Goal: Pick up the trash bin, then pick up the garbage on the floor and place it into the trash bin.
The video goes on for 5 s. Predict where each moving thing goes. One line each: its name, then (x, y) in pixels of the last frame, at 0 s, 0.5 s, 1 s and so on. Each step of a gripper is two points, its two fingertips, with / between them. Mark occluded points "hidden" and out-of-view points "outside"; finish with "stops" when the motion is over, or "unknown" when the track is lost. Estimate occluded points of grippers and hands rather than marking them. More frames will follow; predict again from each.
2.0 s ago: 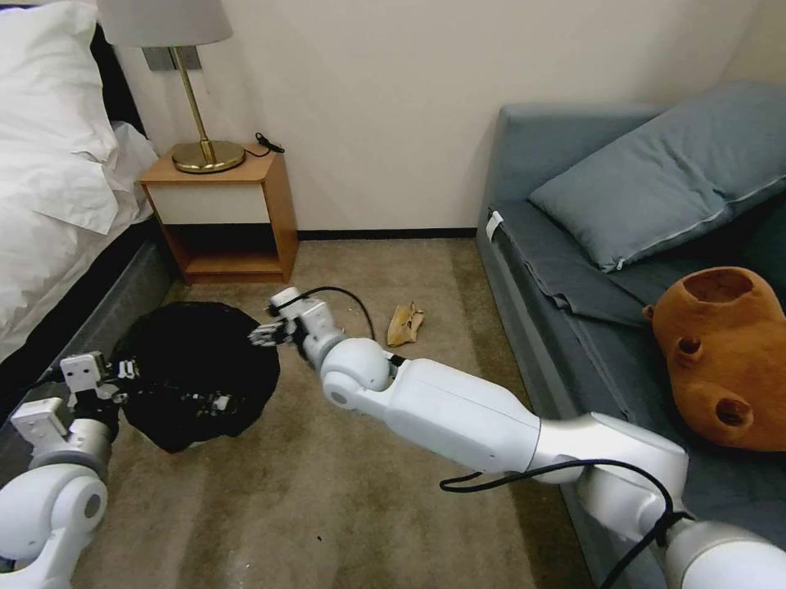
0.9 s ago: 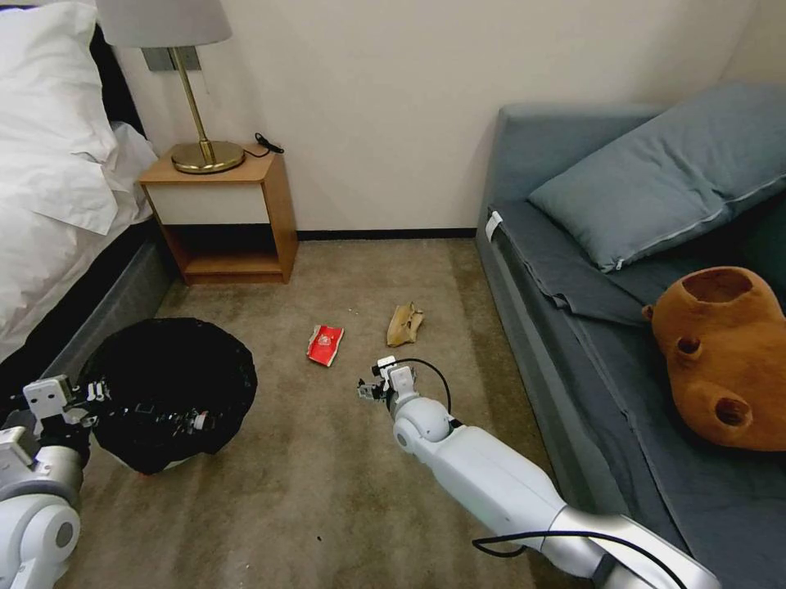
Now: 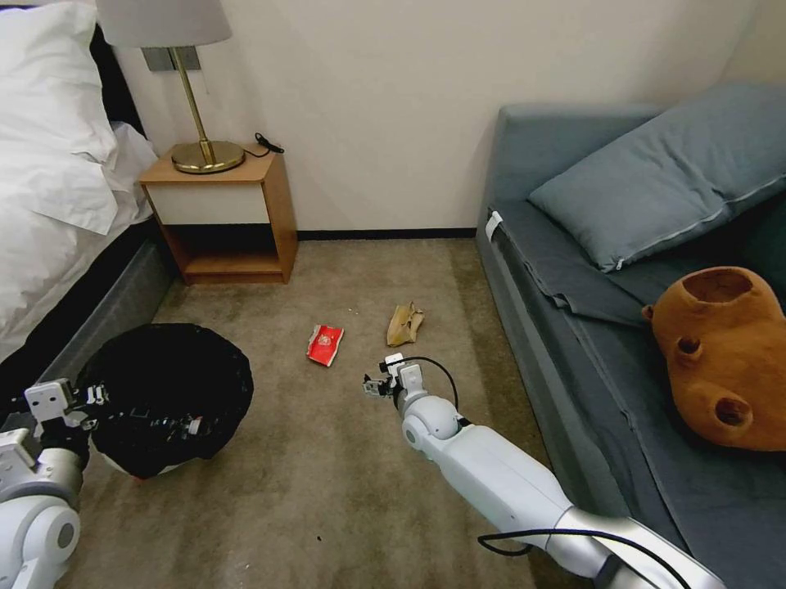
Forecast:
trash bin with black liner: (166, 400) (171, 409) (169, 420) (163, 423) (156, 426) (151, 427) (147, 423) (150, 422) stops
red paper wrapper: (324, 345) (324, 345) (322, 352) (321, 361) (319, 369) (318, 384) (314, 400) (313, 418) (310, 441) (306, 464) (305, 472)
brown paper bag: (404, 325) (404, 325) (403, 330) (404, 337) (405, 345) (408, 358) (407, 373) (406, 391) (407, 412) (410, 431) (410, 438)
robot's left gripper: (95, 375)/(99, 374) (103, 382)/(107, 381) (103, 393)/(107, 392) (95, 402)/(100, 401) (90, 399)/(94, 398) (84, 400)/(88, 399) (79, 398)/(84, 397) (81, 396)/(86, 395) (86, 395)/(91, 394) stops

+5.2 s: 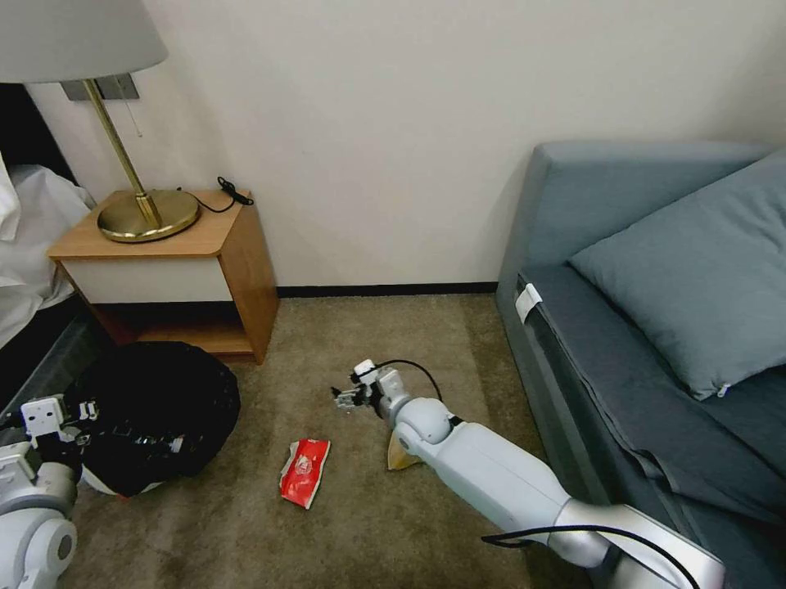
trash bin with black liner: (151, 418) (144, 411) (149, 413) (154, 415) (146, 415) (136, 419) (128, 423) (123, 424) (122, 422) (120, 425) (114, 423)
robot's left gripper: (85, 392)/(89, 391) (74, 386)/(79, 384) (73, 384)/(77, 383) (83, 389)/(87, 388) (72, 390)/(77, 389) (53, 395)/(58, 394) (48, 397)/(53, 395) (40, 401)/(45, 399) (38, 398)/(43, 397) (34, 402)/(39, 400) (26, 401)/(31, 399)
robot's right gripper: (372, 366)/(338, 387) (340, 385)/(306, 412) (311, 426)/(278, 459) (293, 448)/(260, 483) (293, 455)/(259, 490) (314, 459)/(281, 492) (305, 456)/(271, 488) (313, 464)/(281, 497) (316, 469)/(288, 500) (308, 479)/(296, 492) (303, 484)/(303, 484)

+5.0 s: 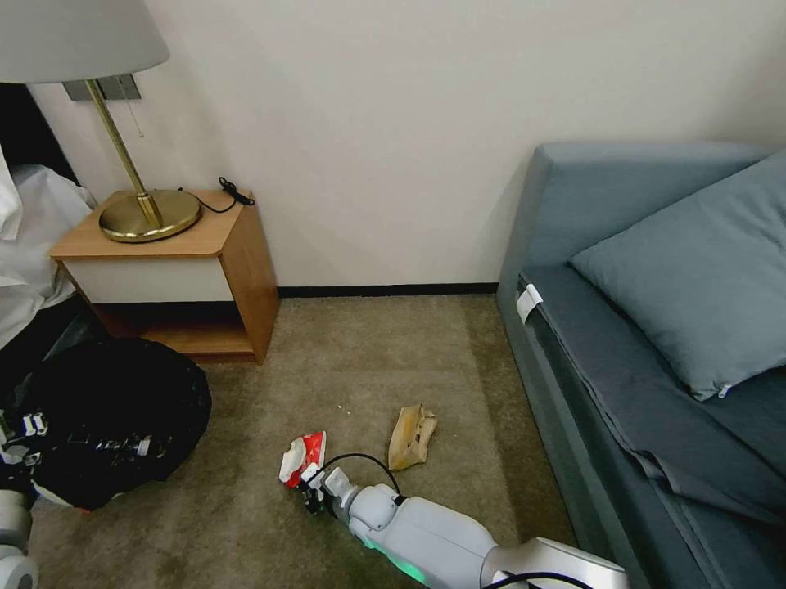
trash bin with black liner: (114, 423) (103, 415) (130, 401) (165, 388) (179, 382) (181, 384) (180, 388) (178, 393) (178, 399) (182, 404) (183, 405)
red paper wrapper: (302, 460) (282, 437) (285, 361) (292, 304) (234, 297) (179, 331) (182, 375) (175, 422) (175, 428) (181, 433) (187, 434)
robot's left gripper: (26, 401)/(31, 399) (11, 392)/(17, 391) (47, 377)/(52, 376) (81, 364)/(86, 363) (105, 354)/(110, 354) (110, 352)/(114, 351) (102, 356)/(107, 355) (99, 361)/(104, 360) (102, 369)/(106, 368) (109, 380)/(113, 379) (109, 379)/(114, 378)
robot's right gripper: (303, 484)/(303, 484) (278, 451)/(278, 451) (284, 374)/(284, 374) (300, 311)/(300, 311) (236, 288)/(236, 288) (168, 346)/(167, 346) (196, 350)/(190, 351) (228, 356)/(191, 367) (360, 361)/(315, 375) (426, 403)/(388, 416) (434, 424)/(396, 435)

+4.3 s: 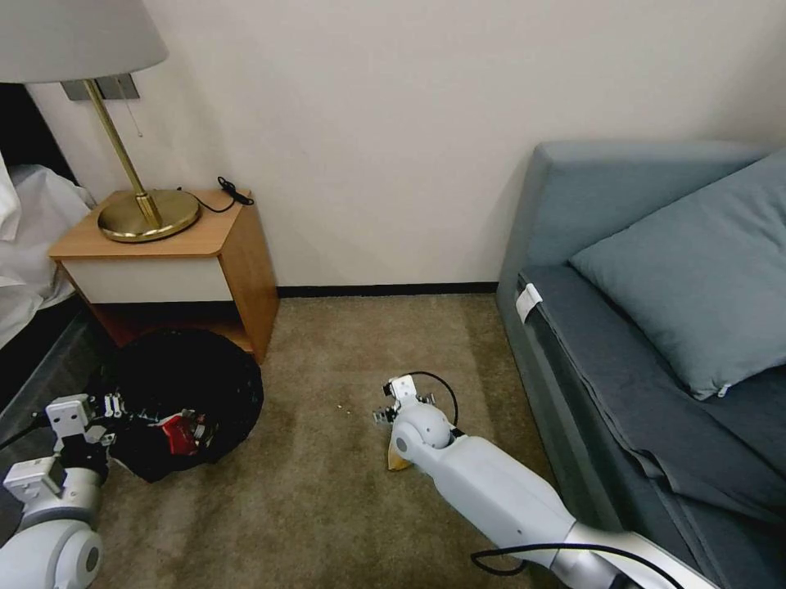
trash bin with black liner: (182, 404) (183, 405) (184, 405) (185, 406) (185, 406) (188, 404) (194, 405) (205, 403) (215, 402) stops
red paper wrapper: (178, 433) (184, 434) (190, 434) (196, 434) (196, 434) (199, 432) (205, 433) (217, 431) (230, 429) stops
brown paper bag: (410, 438) (410, 438) (410, 438) (410, 438) (409, 436) (410, 418) (405, 360) (335, 341) (266, 323) (217, 350) (210, 373)
robot's left gripper: (110, 378)/(114, 377) (107, 380)/(112, 379) (114, 378)/(119, 378) (116, 378)/(120, 378) (116, 378)/(121, 377) (118, 377)/(122, 376) (127, 378)/(131, 378) (140, 382)/(144, 381) (161, 377)/(164, 376) stops
robot's right gripper: (420, 395)/(381, 407) (435, 413)/(398, 426) (436, 433)/(398, 443) (431, 437)/(400, 444) (414, 443)/(404, 446) (412, 431)/(412, 431) (413, 373)/(413, 373) (391, 345)/(391, 345) (297, 323)/(297, 323) (238, 362)/(238, 362) (234, 384)/(230, 394)

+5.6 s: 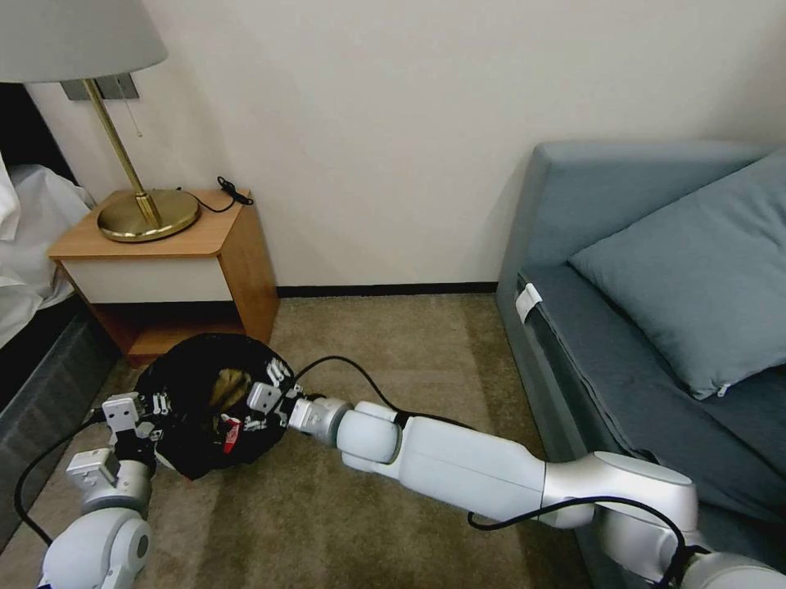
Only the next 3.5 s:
trash bin with black liner: (215, 405) (215, 402) (195, 415) (183, 424) (173, 431) stops
red paper wrapper: (231, 433) (242, 427) (224, 421) (206, 432) (192, 442) hidden hidden hidden
brown paper bag: (228, 394) (228, 393) (211, 400) (193, 411) (178, 420) stops
robot's left gripper: (158, 379)/(162, 378) (154, 385)/(158, 384) (127, 422)/(129, 419) (118, 428)/(123, 422) (78, 431)/(114, 403) (64, 408)/(128, 379) (134, 364)/(198, 356) (197, 363)/(255, 359)
robot's right gripper: (250, 369)/(232, 411) (296, 289)/(259, 329) (424, 283)/(384, 309) (443, 297)/(401, 321) (454, 307)/(409, 323) (461, 326)/(413, 332) (488, 351)/(440, 346) (499, 365)/(452, 351)

